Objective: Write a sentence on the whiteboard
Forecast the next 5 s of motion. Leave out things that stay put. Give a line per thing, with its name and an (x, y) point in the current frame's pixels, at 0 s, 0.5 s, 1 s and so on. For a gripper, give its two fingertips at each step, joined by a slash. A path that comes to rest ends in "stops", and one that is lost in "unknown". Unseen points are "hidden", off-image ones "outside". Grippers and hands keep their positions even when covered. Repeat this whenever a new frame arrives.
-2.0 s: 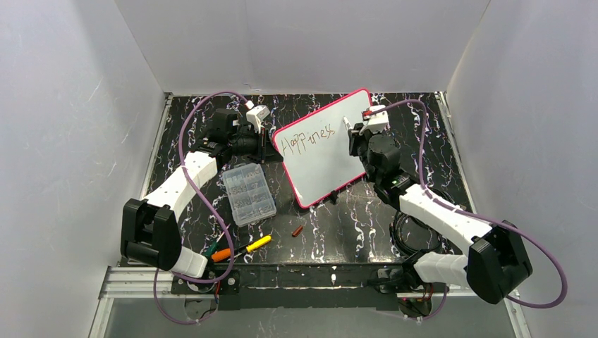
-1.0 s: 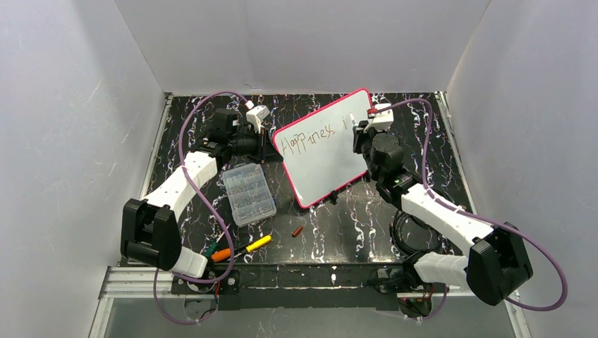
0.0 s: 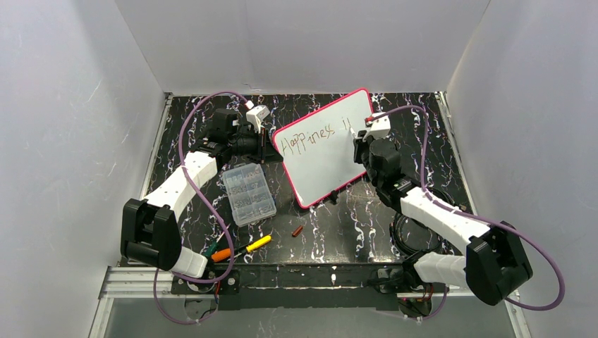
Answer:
white marker pen: (355, 138) (354, 135) (353, 130) (355, 127) (357, 129) (357, 133) (358, 138) (339, 152) (318, 169) (308, 182) (310, 180)
robot's right gripper: (356, 139)/(359, 139) (355, 137)/(358, 136) (354, 131)/(357, 131) (357, 129)/(360, 128) (357, 129)/(359, 129) (358, 134)/(361, 134) (360, 137)/(363, 137) (339, 153)/(341, 152) (318, 174)/(320, 172) (310, 182)/(312, 180) (312, 181)/(314, 179)

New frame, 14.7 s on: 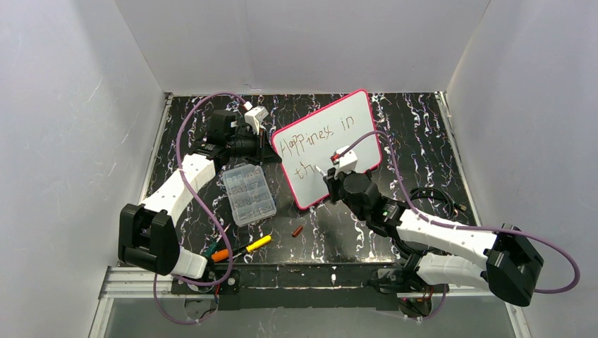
white marker pen: (325, 176) (326, 174) (327, 172) (325, 174) (325, 176) (326, 177) (327, 177) (333, 174) (341, 167) stops
robot's right gripper: (326, 176)/(329, 175) (329, 173)/(331, 172) (328, 172)/(330, 171) (326, 175)/(328, 174) (326, 177)/(328, 176) (327, 179)/(329, 178) (329, 179)/(332, 178) (334, 174)/(337, 174) (342, 168)/(345, 167) stops

